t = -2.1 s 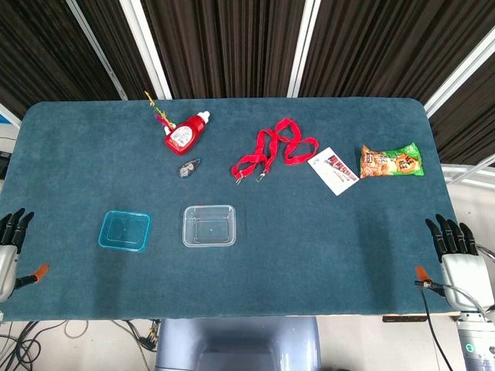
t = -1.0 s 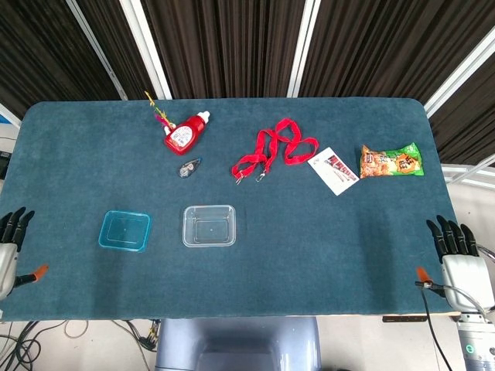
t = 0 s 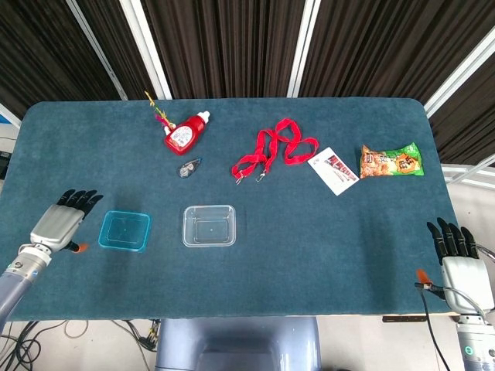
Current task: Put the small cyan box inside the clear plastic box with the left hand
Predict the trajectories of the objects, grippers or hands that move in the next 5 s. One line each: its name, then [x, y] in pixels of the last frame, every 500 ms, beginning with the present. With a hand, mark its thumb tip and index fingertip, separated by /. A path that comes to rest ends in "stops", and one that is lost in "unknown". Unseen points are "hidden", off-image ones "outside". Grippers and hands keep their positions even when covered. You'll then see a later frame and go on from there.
small cyan box: [125, 230] [125, 230] [125, 230] [125, 230] [125, 230] [125, 230] [124, 230] [122, 227] [124, 221] [147, 213] [174, 215]
left robot hand: [86, 246]/[103, 196] [101, 249]/[118, 202] [110, 251]/[128, 205] [117, 252]/[135, 206] [119, 252]/[139, 208] [121, 252]/[141, 208] [120, 252]/[140, 207] [118, 249]/[137, 203] [120, 243]/[139, 195] [143, 238]/[162, 184] [171, 241]/[189, 187]

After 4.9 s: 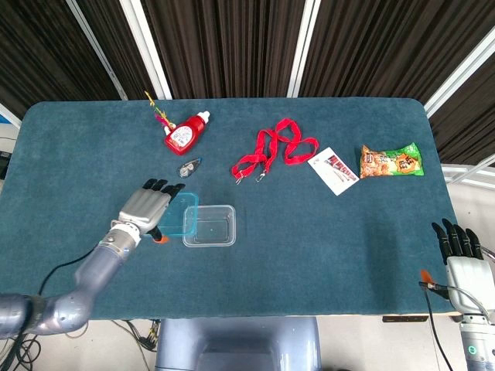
small cyan box: [170, 214] [189, 220] [196, 219] [203, 221] [208, 223] stops
left robot hand: [167, 240]/[185, 185] [186, 244]/[205, 191] [194, 243]/[210, 190] [201, 245]/[217, 193] [206, 246]/[221, 195] stops

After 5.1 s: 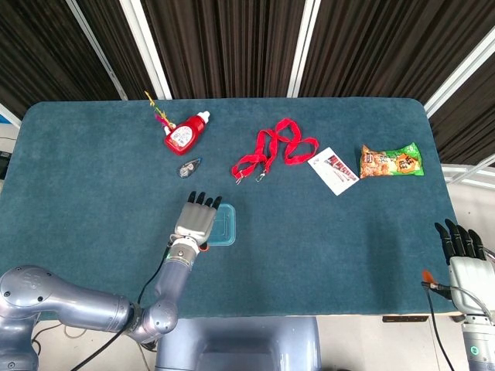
left robot hand: [208, 247]/[221, 196] [208, 248]/[222, 198] [209, 248]/[223, 199] [209, 247]/[223, 199] [210, 245]/[224, 198] [212, 239]/[229, 194] [217, 229]/[235, 194] [225, 219]/[235, 201] stops

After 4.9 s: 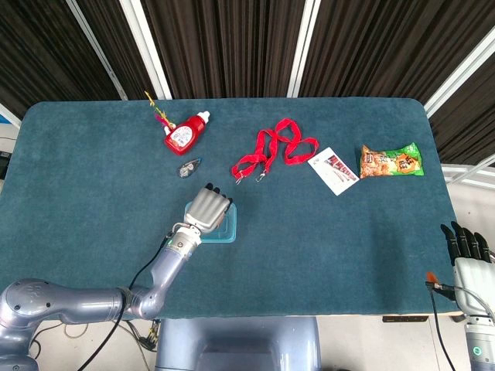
left robot hand: [224, 216]/[231, 199] [225, 215]/[233, 199] [224, 216]/[232, 199] [226, 216]/[233, 200] [226, 213]/[235, 197] [221, 219]/[235, 208] [211, 230]/[226, 223] [217, 235]/[232, 229] [220, 236]/[236, 230] [221, 235]/[236, 228] [224, 237]/[239, 231]

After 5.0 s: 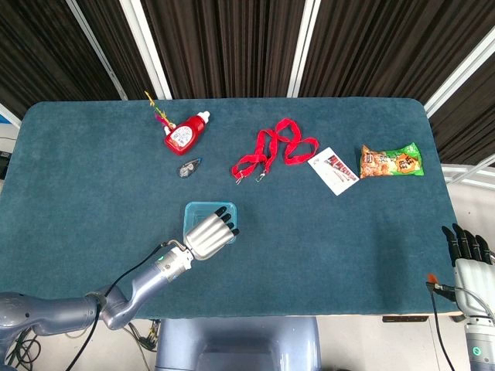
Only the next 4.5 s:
left robot hand: [224, 237]/[239, 231] [224, 237]/[237, 230] [225, 238]/[239, 232] [226, 241]/[240, 236] [225, 241]/[239, 236] [225, 241]/[239, 236] [224, 240]/[238, 235] [221, 236]/[236, 230] [196, 222]/[217, 193] [87, 239]/[84, 195]

